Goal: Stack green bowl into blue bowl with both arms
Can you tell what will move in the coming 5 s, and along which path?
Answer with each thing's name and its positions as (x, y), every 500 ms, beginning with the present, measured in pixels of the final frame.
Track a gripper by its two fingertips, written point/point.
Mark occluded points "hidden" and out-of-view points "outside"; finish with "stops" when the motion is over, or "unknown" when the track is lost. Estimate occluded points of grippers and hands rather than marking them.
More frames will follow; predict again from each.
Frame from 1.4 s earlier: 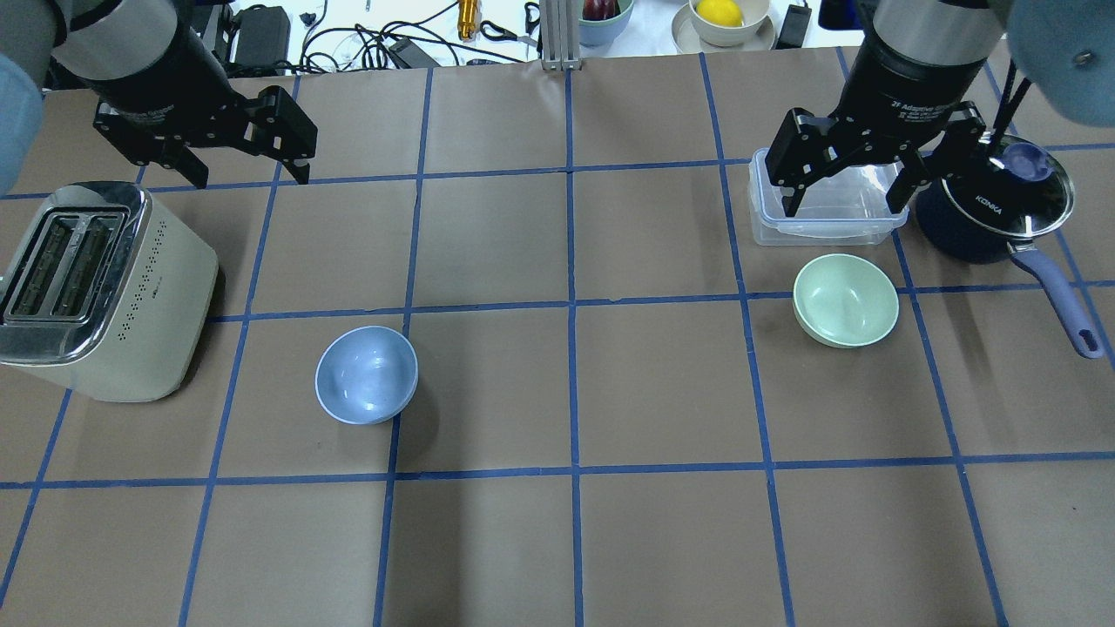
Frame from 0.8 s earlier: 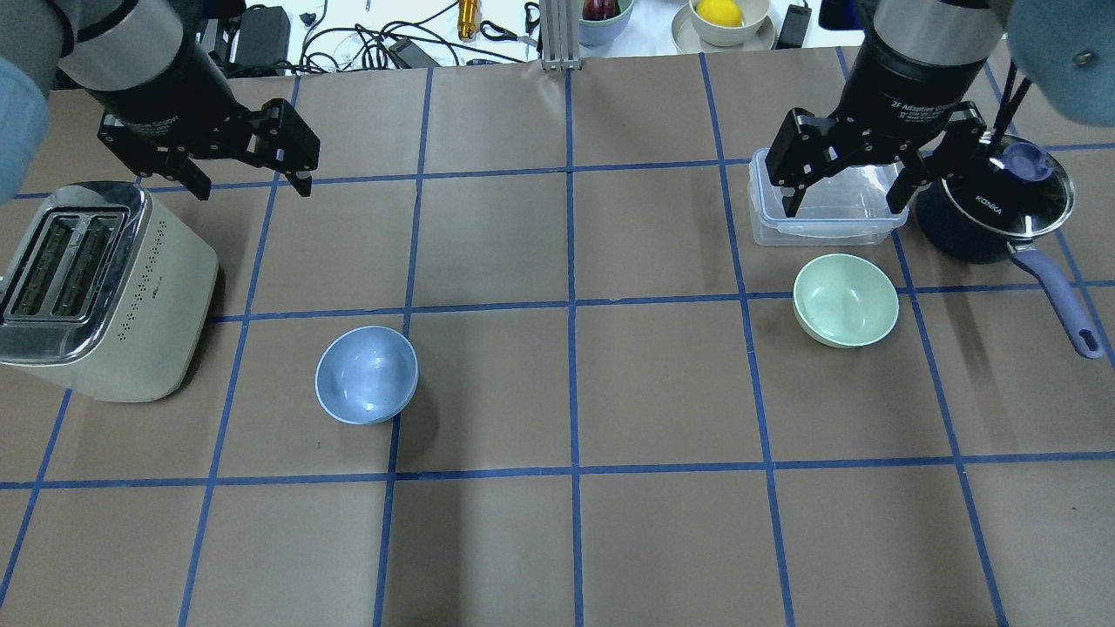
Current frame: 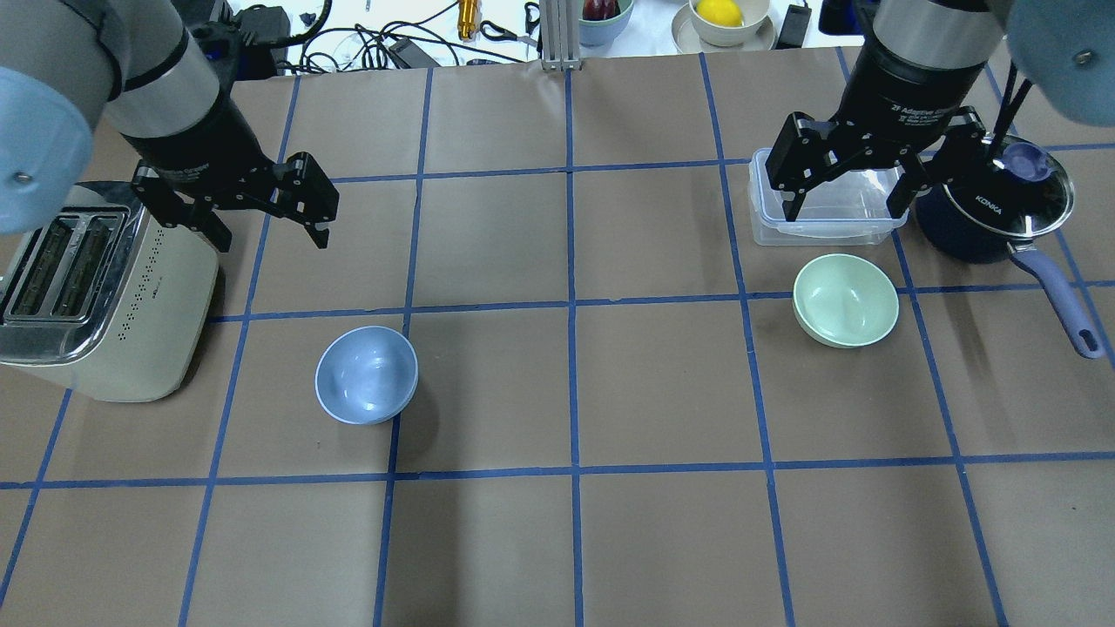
blue bowl: (366, 374) (366, 374) (366, 374) (366, 374) (372, 359) (432, 312) (557, 292) (572, 282) (582, 282) stops
green bowl: (845, 300) (845, 300) (845, 300) (845, 300) (845, 300) (845, 298) (848, 288) (866, 258) (843, 241) (747, 232) (617, 252)
robot's left gripper: (232, 244)/(322, 240) (326, 297)/(400, 294) (383, 356)/(446, 357) (387, 380)/(440, 383) (420, 358)/(426, 358) (511, 297)/(515, 297) (602, 290)/(606, 290) (617, 280)/(622, 280) (555, 234)/(603, 236) (431, 182)/(503, 188) (284, 174)/(371, 176)
robot's right gripper: (790, 214)/(885, 212) (824, 206)/(916, 206) (881, 220)/(961, 230) (867, 272)/(936, 285) (852, 296)/(915, 309) (870, 313)/(884, 316) (889, 303)/(893, 303) (909, 268)/(913, 269) (895, 258)/(899, 258) (792, 248)/(795, 248) (660, 266)/(664, 266)

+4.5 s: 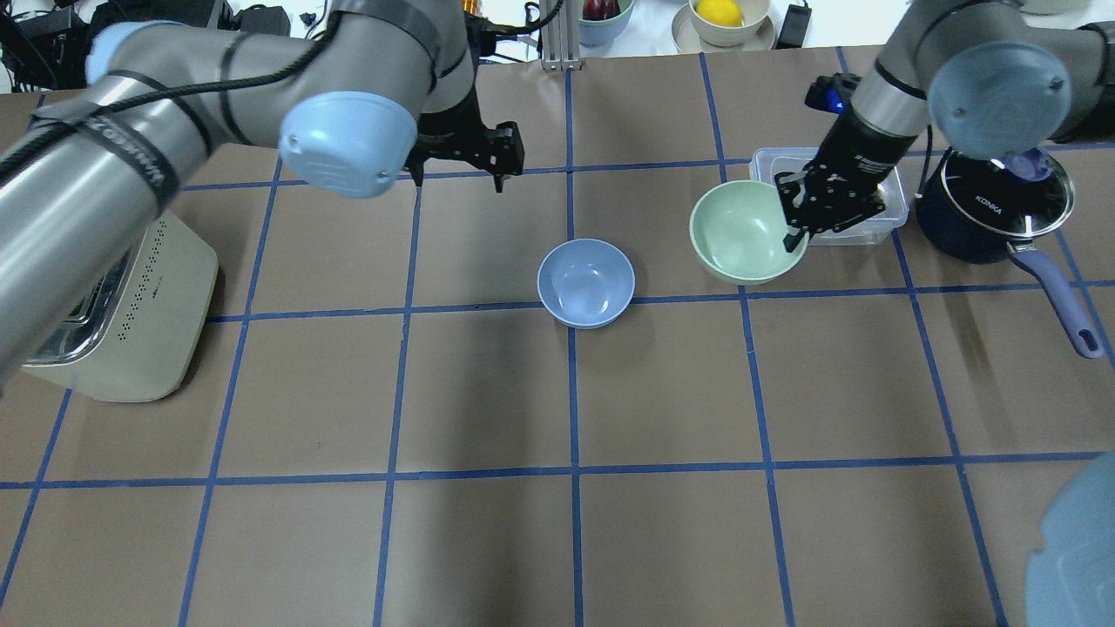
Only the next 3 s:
green bowl: (747, 232) (617, 252) (580, 269) (587, 278) stops
robot's left gripper: (431, 182)/(503, 188) (284, 174)/(371, 176) (213, 191)/(309, 193) (214, 182)/(307, 182) (209, 172)/(300, 175) stops
robot's right gripper: (792, 248)/(795, 248) (660, 266)/(664, 266) (624, 282)/(627, 282) (618, 282)/(637, 284) (641, 242)/(707, 249) (745, 232)/(829, 231) (774, 255)/(866, 249)

